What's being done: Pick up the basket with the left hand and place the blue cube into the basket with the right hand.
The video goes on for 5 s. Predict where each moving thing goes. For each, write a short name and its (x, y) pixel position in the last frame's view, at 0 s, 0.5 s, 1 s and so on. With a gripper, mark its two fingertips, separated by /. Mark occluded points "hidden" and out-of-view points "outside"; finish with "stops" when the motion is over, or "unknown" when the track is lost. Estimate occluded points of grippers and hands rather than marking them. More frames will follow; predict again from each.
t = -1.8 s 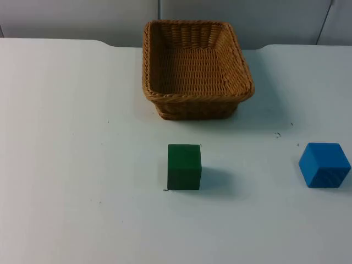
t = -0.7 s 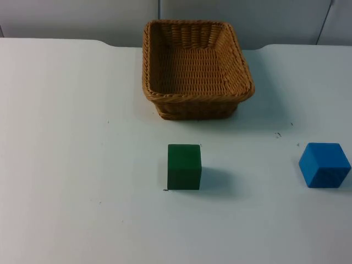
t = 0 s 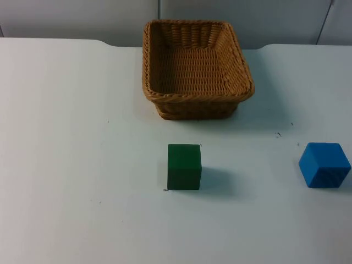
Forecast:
brown wicker basket: (197, 70) (197, 70) (197, 70) (197, 70) (197, 70) (197, 70) (196, 67) (185, 58) (127, 46) (83, 69) (63, 112)
robot's left gripper: outside (8, 8)/outside (85, 29)/(123, 19) (120, 60)/(153, 48) (133, 79)/(164, 66) (148, 92)/(181, 83) (158, 92)/(165, 90) (157, 70)/(161, 68) (98, 43)/(103, 40) (24, 101)/(30, 99) (1, 151)/(9, 149)
robot's right gripper: outside outside outside outside (320, 136)/outside (318, 134)/outside (316, 128)/outside (315, 126)/outside (313, 120)/outside (312, 115)/outside (311, 111)/outside

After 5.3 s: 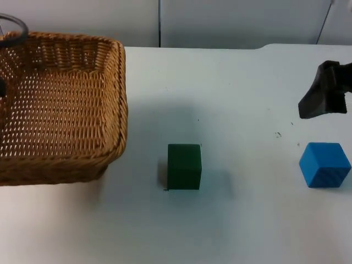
brown wicker basket: (53, 110) (60, 101) (60, 100) (60, 100) (60, 100) (60, 100) (62, 98) stops
blue cube: (325, 165) (325, 165) (325, 165) (324, 165) (326, 160) (335, 139) (346, 38) (250, 12) (127, 10) (90, 51) (82, 75)
robot's left gripper: outside outside outside/(1, 128) outside/(1, 128) outside/(1, 128) outside/(2, 128) outside/(5, 127) stops
robot's right gripper: (307, 114)/outside (291, 146)/(341, 148) (306, 144)/outside (296, 166)/(344, 170) (305, 163)/(331, 166) (311, 153)/(338, 156) (337, 30)/outside outside outside (68, 62)/(97, 53) (62, 82)/(89, 70)

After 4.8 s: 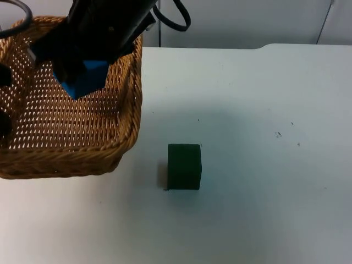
brown wicker basket: (64, 98) (64, 97) (65, 100) (65, 100) (65, 99) (57, 104) (56, 117) (58, 127) (57, 130) stops
blue cube: (81, 72) (82, 80) (83, 87) (82, 86) (82, 85) (73, 93) (72, 108) (73, 118) (72, 120) stops
robot's left gripper: (0, 130)/(7, 127) (1, 130)/(7, 127) (1, 130)/(8, 127) (2, 129)/(9, 127) (2, 129)/(9, 126) outside/(4, 126) outside/(6, 142) (1, 157)/(8, 156) outside/(8, 154) outside/(15, 152) outside/(1, 74)
robot's right gripper: (61, 77)/(89, 67) (63, 85)/(89, 73) (62, 97)/(92, 82) (54, 75)/(95, 57) (59, 4)/outside (78, 12)/outside outside outside outside outside outside

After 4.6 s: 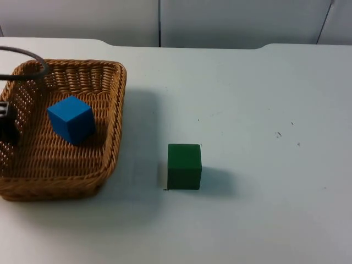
robot's left gripper: outside/(13, 143) outside outside outside outside outside outside outside outside stops

